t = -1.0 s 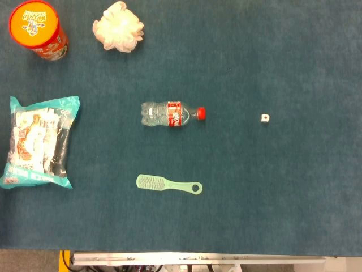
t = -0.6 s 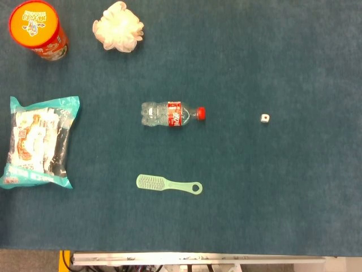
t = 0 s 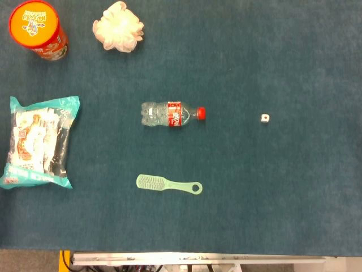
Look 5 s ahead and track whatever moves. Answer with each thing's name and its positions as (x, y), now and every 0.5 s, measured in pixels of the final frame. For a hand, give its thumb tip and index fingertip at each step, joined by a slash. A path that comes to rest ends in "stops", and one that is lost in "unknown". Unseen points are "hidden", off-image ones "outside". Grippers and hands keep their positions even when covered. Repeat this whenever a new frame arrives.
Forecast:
small white die: (265, 118) (265, 118) (265, 118) (265, 118) (265, 118) (265, 118) (265, 118) (265, 118) (264, 118) (260, 120) (255, 121)
silver robot hand: outside (338, 95)/(340, 110) (309, 91)/(317, 106) (293, 97)/(301, 111) (287, 101)/(295, 114) (279, 104)/(287, 116) (274, 106)/(282, 118) (269, 107)/(277, 118) (263, 108)/(271, 117) (257, 108)/(265, 118) (250, 109)/(259, 119)

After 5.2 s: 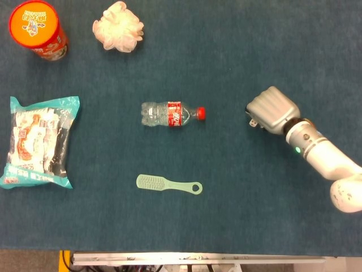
small white die: (253, 122) (253, 123) (253, 123) (253, 123) (253, 123) (253, 123) (253, 124) (256, 125) (258, 126) (260, 127) (262, 127)
silver robot hand: (248, 110)/(256, 120) (246, 109)/(255, 119) (243, 105)/(251, 116) (238, 104)/(247, 115) (238, 106)/(246, 117) (238, 108)/(247, 119) (239, 110)/(248, 122) (242, 112)/(251, 124) (246, 113)/(254, 125) (258, 113)/(266, 125) (272, 113)/(279, 126)

